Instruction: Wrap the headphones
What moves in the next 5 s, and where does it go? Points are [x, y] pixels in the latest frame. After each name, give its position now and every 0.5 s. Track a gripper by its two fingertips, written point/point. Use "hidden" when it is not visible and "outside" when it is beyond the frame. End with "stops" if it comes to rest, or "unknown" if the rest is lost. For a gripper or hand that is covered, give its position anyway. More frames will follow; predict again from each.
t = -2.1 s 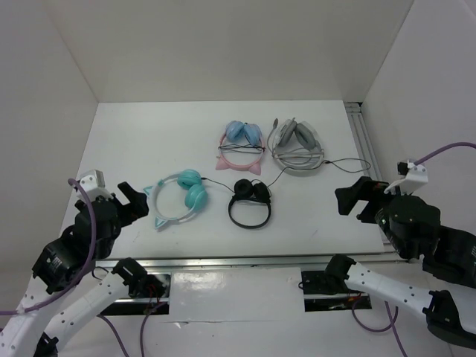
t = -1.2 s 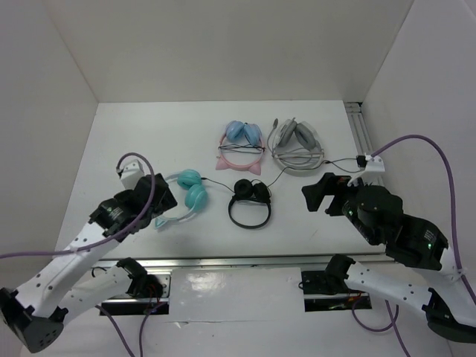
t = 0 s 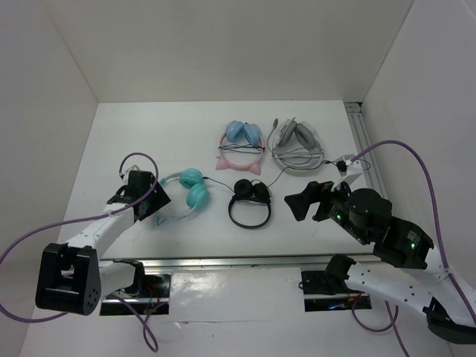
teal cat-ear headphones: [182, 195] [182, 195] [182, 195] [186, 183] [184, 149] [166, 123] [172, 130] [175, 131] [164, 126] [159, 118] [168, 107]
robot's left gripper: [150, 211]/[166, 200] [150, 211]/[159, 205] [155, 207]/[155, 207] [157, 208]/[158, 207] [149, 156]/[150, 156] [124, 129]/[125, 128] [131, 134]/[132, 134] [134, 136]/[135, 136] [121, 131]/[123, 131] [119, 125]/[120, 125] [130, 116]/[131, 115]
robot's right gripper: [285, 197]/[310, 191] [285, 196]/[309, 191] [285, 196]/[309, 190] [285, 196]/[309, 190] [278, 197]/[300, 186] [238, 174]/[261, 157] [220, 165]/[240, 140] [227, 151]/[235, 144] [227, 164]/[239, 151] [241, 164]/[246, 159] [240, 172]/[244, 168]

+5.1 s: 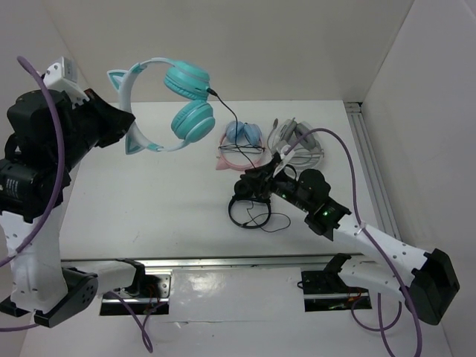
teal cat-ear headphones: [170, 105] [135, 115] [152, 104] [166, 111] [208, 175] [229, 220] [222, 234] [211, 232] [215, 221] [220, 193] [219, 159]
robot's left gripper: [129, 116]/[131, 115] [105, 120]/[105, 120] [117, 116]/[118, 116] [123, 122]/[124, 121] [179, 158]/[180, 158] [212, 189]/[213, 189] [200, 196]/[201, 197] [179, 190]/[180, 191] [185, 186]/[186, 187] [189, 173]/[190, 173] [168, 153]/[169, 153]
robot's right gripper: [241, 175]/[245, 171] [242, 183]/[245, 179] [237, 185]/[237, 185] [242, 190]/[242, 190] [254, 170]/[254, 170] [280, 164]/[280, 164] [295, 160]/[295, 160] [284, 157]/[284, 157] [267, 159]/[267, 159] [237, 182]/[237, 182] [218, 199]/[218, 199]

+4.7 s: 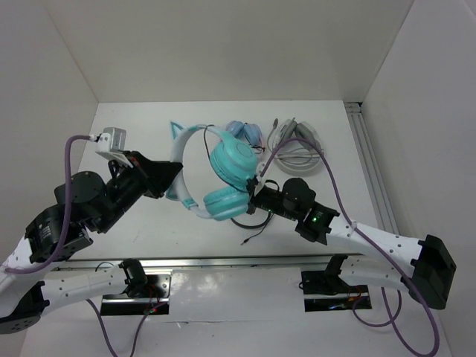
teal cat-ear headphones: [218, 172] [220, 148] [218, 138] [206, 128] [191, 117] [195, 132] [204, 175] [211, 217] [215, 230] [214, 225] [209, 225]
robot's left gripper: [179, 162]/[180, 163] [173, 147]/[174, 147] [175, 144]/[176, 143] [162, 136]/[163, 136] [147, 129]/[148, 128] [151, 140]/[152, 140] [169, 167]/[170, 167] [172, 192]/[173, 192] [188, 203]/[189, 204] [181, 193]/[182, 194] [178, 190]/[179, 190]
robot's right gripper: [223, 191]/[223, 191] [213, 211]/[213, 211] [205, 234]/[205, 231] [199, 247]/[197, 239] [195, 255]/[195, 255] [187, 238]/[187, 238] [213, 201]/[213, 201] [240, 181]/[240, 181] [246, 174]/[246, 174] [239, 167]/[239, 167] [231, 160]/[233, 157]

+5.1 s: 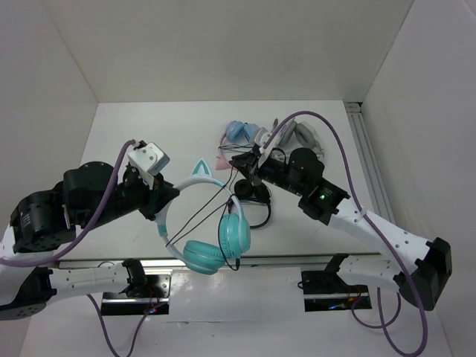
teal cat-ear headphones: [208, 225] [212, 217] [210, 203] [204, 193] [201, 175] [202, 150] [199, 159] [209, 169] [219, 187] [244, 197] [239, 225]
robot's left gripper: [178, 190]/[179, 190] [178, 184]/[179, 185] [172, 177]/[173, 178] [163, 172]/[164, 173] [147, 164]/[148, 164] [155, 148]/[156, 148] [155, 159]/[156, 159] [158, 168]/[159, 168] [176, 185]/[177, 185] [205, 183]/[206, 183] [213, 196]/[214, 196]
robot's right gripper: [229, 162]/[231, 159] [223, 169]/[226, 165] [220, 175]/[223, 171] [220, 184]/[221, 183] [211, 197]/[211, 197] [195, 235]/[195, 235] [192, 234]/[192, 234] [197, 233]/[197, 233] [219, 213]/[219, 213] [227, 203]/[227, 203] [232, 208]/[232, 208]

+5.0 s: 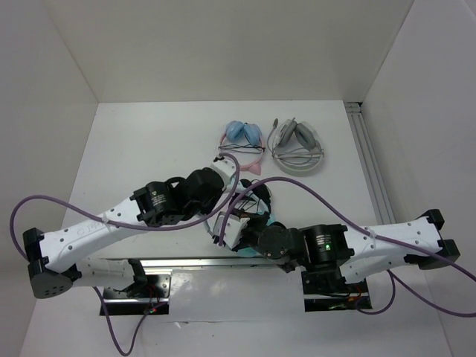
teal cat-ear headphones: [239, 225] [233, 228] [232, 225] [229, 223] [226, 222] [216, 222] [209, 209] [191, 172] [184, 187] [188, 193] [187, 195]
robot's left gripper: [213, 196]/[214, 196] [206, 200]/[207, 200] [205, 196]/[206, 197] [200, 193]/[201, 194] [201, 190]/[202, 190] [190, 198]/[191, 199] [179, 187]/[180, 188] [154, 166]/[155, 166] [150, 197]/[151, 196] [160, 208]/[161, 207] [160, 216]/[168, 210]
robot's right gripper: [232, 208]/[232, 208] [242, 197]/[244, 194] [241, 189]/[241, 189] [241, 182]/[243, 178] [247, 177]/[252, 171] [269, 162]/[277, 156] [271, 153]/[292, 145] [271, 152]/[300, 145] [267, 159]/[295, 151] [260, 170]/[288, 160] [262, 170]/[289, 161]

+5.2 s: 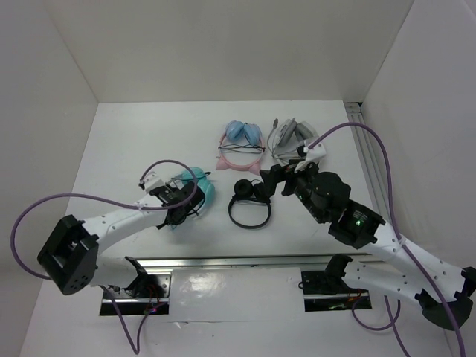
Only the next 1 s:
robot's left gripper: [157, 218]/[171, 208] [163, 207]/[189, 196] [139, 223]/[160, 217]
robot's right gripper: [261, 170]/[288, 161] [273, 175]/[299, 167] [315, 194]/[338, 188]

